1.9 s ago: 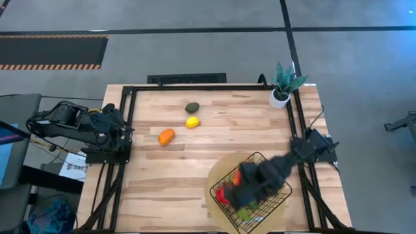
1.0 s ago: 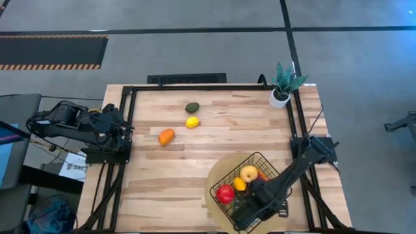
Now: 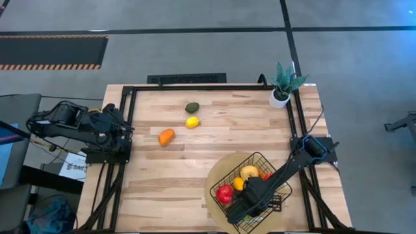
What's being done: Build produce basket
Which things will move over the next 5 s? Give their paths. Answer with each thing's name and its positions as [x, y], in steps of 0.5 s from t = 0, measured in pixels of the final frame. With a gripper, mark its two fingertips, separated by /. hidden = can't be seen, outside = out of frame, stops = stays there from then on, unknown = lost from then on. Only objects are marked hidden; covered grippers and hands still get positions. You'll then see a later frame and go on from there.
watermelon slice: [267, 186] [270, 194] [271, 199] stops
robot's left gripper: [131, 126]/[133, 132] [131, 126]/[133, 132] [135, 122]/[137, 128] [139, 123]/[140, 129] [139, 116]/[145, 125] [152, 129]/[158, 138] [160, 128]/[165, 137] [169, 134]/[173, 143] [171, 138]/[175, 147] [171, 139]/[175, 147] [167, 139]/[172, 148]
robot's right gripper: [255, 205]/[256, 205] [249, 207]/[259, 207] [234, 192]/[245, 191] [203, 151]/[213, 148] [214, 141]/[221, 133] [216, 137]/[219, 128] [222, 133]/[225, 124] [227, 129]/[230, 119] [227, 132]/[230, 123] stops

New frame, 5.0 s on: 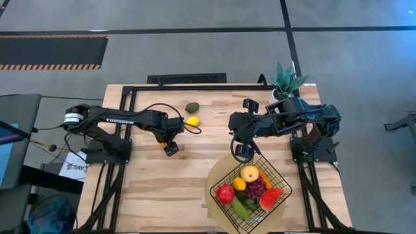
orange papaya: [167, 138] [167, 138] [166, 138] [164, 140] [168, 137] [196, 150] [209, 162] [227, 174] [232, 181] [237, 188] [240, 190]
robot's left gripper: [167, 139]/[172, 148] [167, 132]/[172, 143] [165, 132]/[171, 143] [161, 138]/[166, 147] [168, 136]/[171, 142] [194, 147]/[194, 155] [215, 157]/[213, 167] [231, 172]/[228, 181] [242, 184]/[239, 193] [242, 190]/[238, 198] [241, 190]/[238, 198]
robot's right gripper: [229, 133]/[231, 125] [229, 134]/[231, 126] [228, 134]/[230, 126] [227, 134]/[229, 126] [230, 132]/[232, 125] [243, 91]/[246, 86] [266, 55]/[270, 52] [255, 65]/[257, 63] stops

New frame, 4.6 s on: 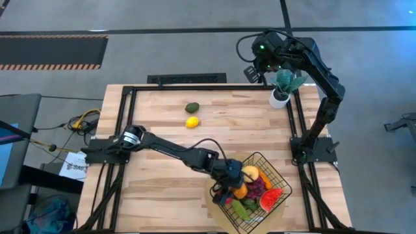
robot's left gripper: [241, 190]/[237, 198] [242, 189]/[238, 197] [244, 180]/[237, 197] [220, 134]/[217, 153] [174, 104]/[179, 123] [132, 94]/[144, 110] [128, 92]/[140, 109] [135, 93]/[146, 110] [137, 94]/[148, 112] stops
robot's right gripper: [255, 65]/[257, 63] [255, 65]/[257, 63] [255, 65]/[257, 63] [254, 66]/[256, 64] [262, 73]/[263, 73] [247, 138]/[247, 138] [259, 217]/[259, 217] outside outside outside [259, 229]/[259, 229]

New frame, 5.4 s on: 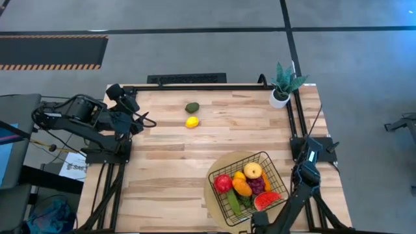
orange papaya: [242, 187] [239, 181] [238, 158] [238, 154] [238, 153] [234, 151] [229, 148] [224, 146] [224, 146] [226, 148] [228, 151]
watermelon slice: [266, 200] [260, 198] [245, 184] [241, 180] [240, 180] [236, 177] [231, 174] [226, 171] [226, 171] [230, 172] [236, 174]
black wire basket: [248, 189] [246, 185] [241, 163] [240, 157] [240, 157] [237, 155] [232, 152] [227, 149] [227, 149] [229, 150] [232, 153]
round tan mat: [244, 193] [242, 189] [237, 170] [237, 166] stops
robot's right gripper: [264, 233]/[264, 233] [242, 212]/[242, 212] [222, 180]/[222, 180] [226, 174]/[226, 173] [275, 187]/[275, 187] [273, 176]/[273, 176] [260, 166]/[260, 166] [251, 162]/[251, 162] [241, 155]/[241, 155] [244, 171]/[244, 171] [262, 176]/[262, 176]

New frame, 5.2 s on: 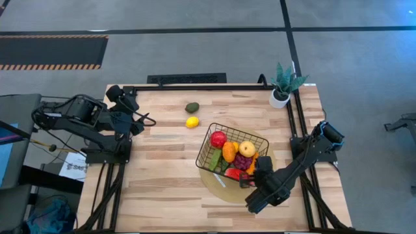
orange papaya: [229, 151] [229, 151] [230, 154] [234, 158] hidden [234, 158] stops
watermelon slice: [238, 175] [238, 175] [240, 177] [246, 181] hidden [246, 181] stops
robot's left gripper: [138, 96]/[148, 113] [138, 96]/[148, 113] [138, 96]/[148, 113] [138, 96]/[149, 113] [146, 97]/[158, 114] [152, 100]/[163, 116] [157, 98]/[167, 115] [170, 108]/[178, 125] [169, 111]/[178, 126] [179, 113]/[187, 129] [179, 114]/[184, 128]
robot's right gripper: [258, 172]/[258, 172] [249, 162]/[249, 162] [258, 179]/[258, 179] [258, 180]/[258, 180] [229, 155]/[229, 155] [227, 129]/[228, 128] [247, 97]/[249, 97] [258, 90]/[259, 89] [255, 90]/[256, 90] [258, 89]/[259, 88] [262, 85]/[263, 85]

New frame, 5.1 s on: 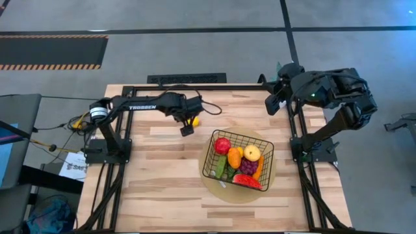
yellow lemon: [192, 122] [192, 122] [192, 122] hidden hidden hidden [211, 156] [214, 159] [219, 164] [223, 169] [224, 174]
robot's left gripper: [183, 114]/[187, 128] [191, 110]/[195, 124] [189, 115]/[193, 129] [192, 117]/[195, 131] [188, 120]/[189, 124] [191, 111]/[192, 115] [205, 142]/[204, 147] [218, 157]/[217, 162] [218, 162]/[217, 169] [223, 159]/[221, 170] [220, 131]/[218, 144]
robot's right gripper: [262, 85]/[262, 84] [261, 84]/[261, 84] [259, 83]/[259, 83] [258, 84]/[259, 83] [258, 84]/[259, 84] [258, 84]/[259, 84] [258, 84]/[259, 84] [258, 85]/[259, 84] [258, 92]/[258, 91] [257, 97]/[258, 96] [257, 97]/[258, 97]

